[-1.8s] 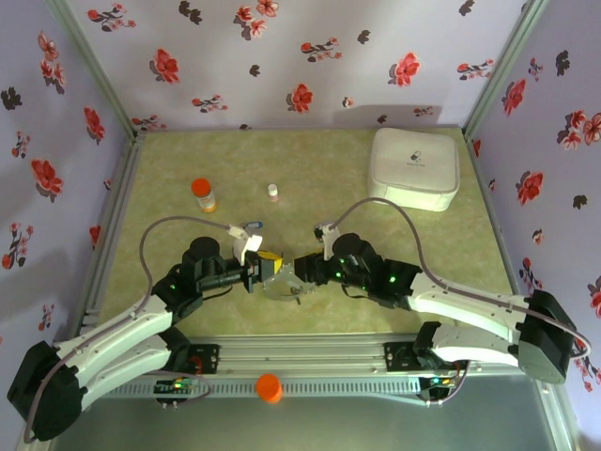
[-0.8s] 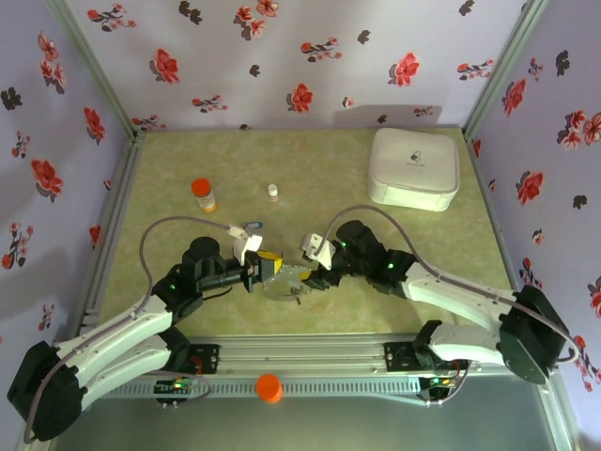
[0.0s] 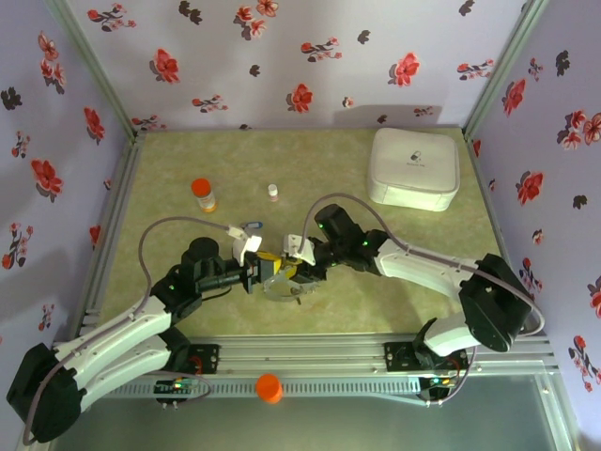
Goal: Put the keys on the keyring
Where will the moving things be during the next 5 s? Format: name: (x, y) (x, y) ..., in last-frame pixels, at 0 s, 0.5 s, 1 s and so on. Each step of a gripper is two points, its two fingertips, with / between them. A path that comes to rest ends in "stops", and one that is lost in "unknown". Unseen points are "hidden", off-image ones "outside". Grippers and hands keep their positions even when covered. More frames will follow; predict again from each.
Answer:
large metal keyring plate: (287, 282) (290, 274) (291, 272) (293, 270) (295, 267) (293, 254) (295, 248) stops
key with green tag: (299, 293) (314, 284) (320, 287) hidden hidden hidden hidden hidden hidden hidden hidden
key with yellow tag: (276, 265) (276, 266) (276, 268) (275, 267) (274, 267) (274, 262) (279, 252) (281, 257) stops
robot's left gripper: (281, 261)/(281, 261) (281, 261)/(281, 262) (280, 262)/(280, 263) (275, 263)/(281, 269) (266, 252)/(277, 262) (265, 249)/(273, 255) (275, 249)/(282, 250) (275, 256)/(281, 257) (274, 251)/(280, 252) (277, 254)/(283, 255) (280, 261)/(284, 262)
robot's right gripper: (287, 275)/(287, 265) (286, 274)/(286, 273) (288, 277)/(288, 276) (291, 277)/(291, 276) (294, 268)/(294, 268) (294, 264)/(294, 263) stops

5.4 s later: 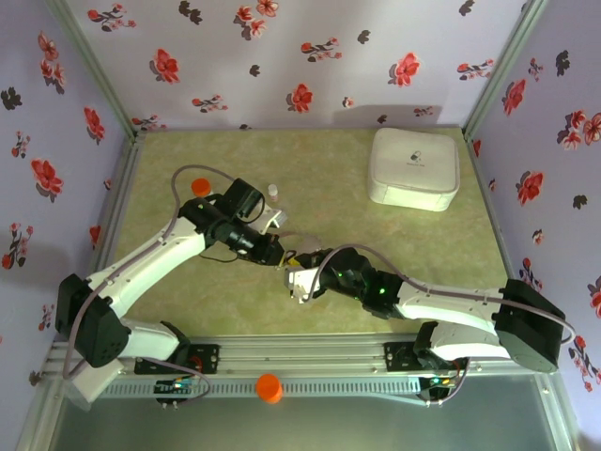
large metal keyring plate: (294, 249) (294, 249) (293, 251) (283, 255) (279, 265) (290, 269) (292, 285) (294, 280) (295, 276) (297, 271) (299, 267)
key with green tag: hidden hidden hidden (285, 272) (277, 291) (283, 292) (285, 321) (297, 314) (294, 311) (294, 308) (295, 306)
key with yellow tag: (283, 259) (283, 259) (283, 258) (277, 253) hidden hidden hidden hidden hidden hidden (293, 265)
robot's left gripper: (281, 261)/(283, 262) (282, 260)/(284, 261) (283, 258)/(283, 258) (274, 244)/(274, 245) (281, 255)/(281, 255) (287, 263)/(287, 264) (291, 268)/(290, 268) (291, 264)/(291, 264) (292, 264)/(292, 264) (297, 261)/(297, 261) (299, 257)/(299, 257)
robot's right gripper: (291, 262)/(291, 262) (291, 261)/(291, 260) (290, 260)/(290, 260) (304, 265)/(310, 247) (304, 269)/(307, 252) (299, 266)/(300, 256) (298, 268)/(298, 265) (300, 263)/(300, 263) (299, 265)/(299, 265) (307, 266)/(310, 253) (303, 267)/(307, 254)

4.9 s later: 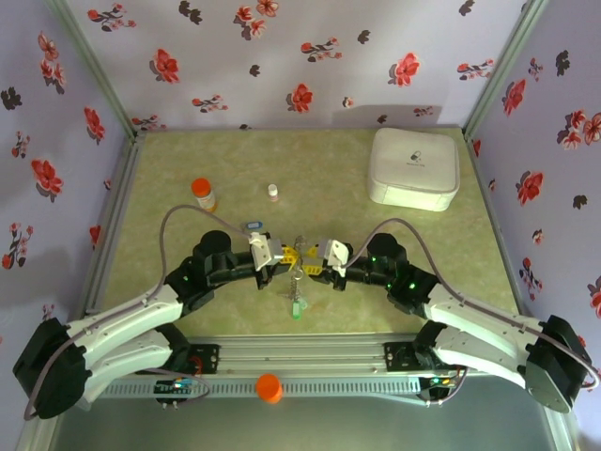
robot's left gripper: (299, 256)/(299, 256) (300, 262)/(300, 262) (301, 264)/(301, 264) (299, 259)/(301, 267) (297, 264)/(297, 268) (294, 268)/(294, 268) (295, 268)/(295, 269) (296, 267)/(296, 268) (294, 267)/(294, 267) (297, 264)/(298, 264) (296, 254)/(296, 254)
robot's right gripper: (304, 266)/(306, 256) (305, 266)/(308, 256) (304, 268)/(305, 263) (304, 266)/(304, 265) (301, 266)/(301, 266) (306, 271)/(307, 256) (305, 277)/(306, 266) (302, 269)/(303, 263) (304, 265)/(304, 265) (304, 265)/(304, 265) (312, 261)/(316, 246)

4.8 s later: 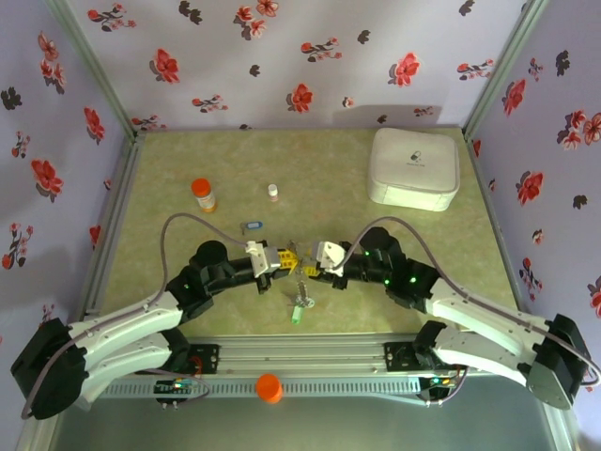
large metal keyring plate: (300, 271) (295, 259) (295, 257) (297, 262) (295, 264) (296, 267) (297, 270) (298, 273) (298, 270) stops
key with green tag: (296, 312) (296, 292) (295, 290) (291, 298) stops
key with yellow tag: (294, 266) (290, 255) (289, 253) (290, 257) (290, 258) (290, 261) (290, 264) (290, 268) (291, 267) stops
robot's left gripper: (299, 260)/(299, 260) (291, 241)/(291, 242) (295, 246)/(296, 247) (296, 251)/(296, 251) (296, 250)/(296, 251) (297, 251)/(297, 258) (295, 258)/(296, 267) (297, 263)/(297, 263) (296, 263)/(296, 263) (299, 259)/(299, 259) (299, 258)/(299, 258)
robot's right gripper: (305, 266)/(307, 255) (314, 253)/(321, 236) (305, 259)/(310, 243) (300, 253)/(302, 247) (299, 251)/(299, 251) (300, 255)/(300, 255) (300, 258)/(300, 258) (299, 262)/(299, 260) (308, 263)/(311, 251) (305, 265)/(307, 254) (306, 258)/(306, 258)

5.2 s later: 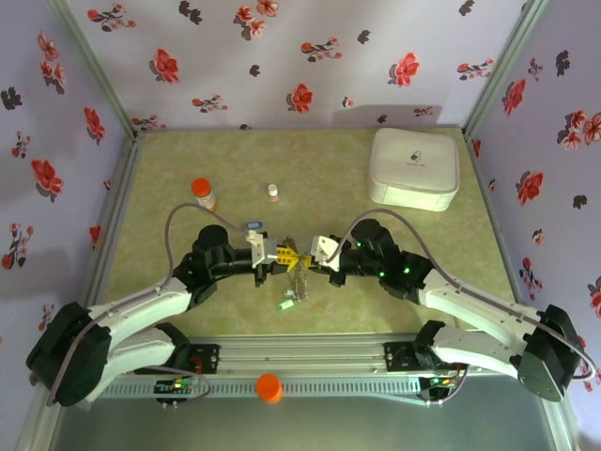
key with green tag: (287, 303) (296, 305) (294, 305) (292, 305) (290, 307) (291, 307) (291, 306) (290, 307) (303, 296) (307, 296) (296, 297)

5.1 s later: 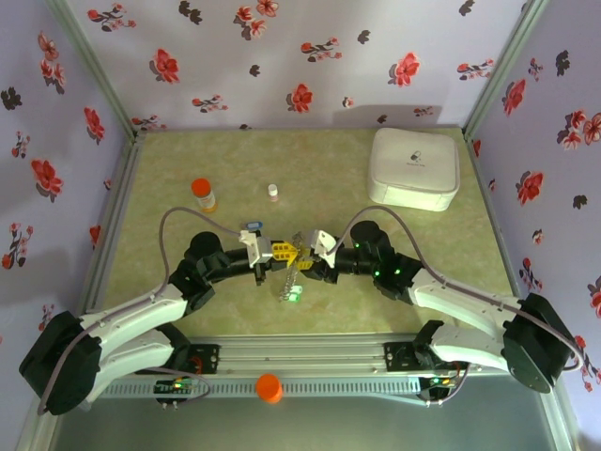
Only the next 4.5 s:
large metal keyring plate: (293, 265) (299, 266) (297, 265) (305, 264) (264, 272) (272, 268) (296, 270) (304, 272) stops
key with green tag: (294, 297) (306, 305) (299, 300) (311, 300) (277, 288) (250, 268) (256, 263) (265, 261) stops
key with yellow tag: (292, 258) (291, 259) (292, 259) (307, 254) (274, 255) (287, 254) hidden hidden (345, 270) (343, 270)
robot's left gripper: (298, 252)/(298, 253) (296, 254)/(296, 255) (297, 254)/(297, 254) (262, 218)/(281, 240) (174, 204)/(204, 204) (181, 204)/(211, 202) (183, 207)/(212, 203) (190, 209)/(220, 207) (211, 206)/(239, 206) (252, 232)/(273, 232)
robot's right gripper: (296, 263)/(299, 252) (303, 256)/(303, 256) (307, 253)/(307, 253) (308, 250)/(308, 250) (261, 250)/(261, 250) (297, 253)/(297, 253) (331, 265)/(331, 265) (353, 275)/(353, 263) (332, 239)/(345, 229) (335, 263)/(348, 261)

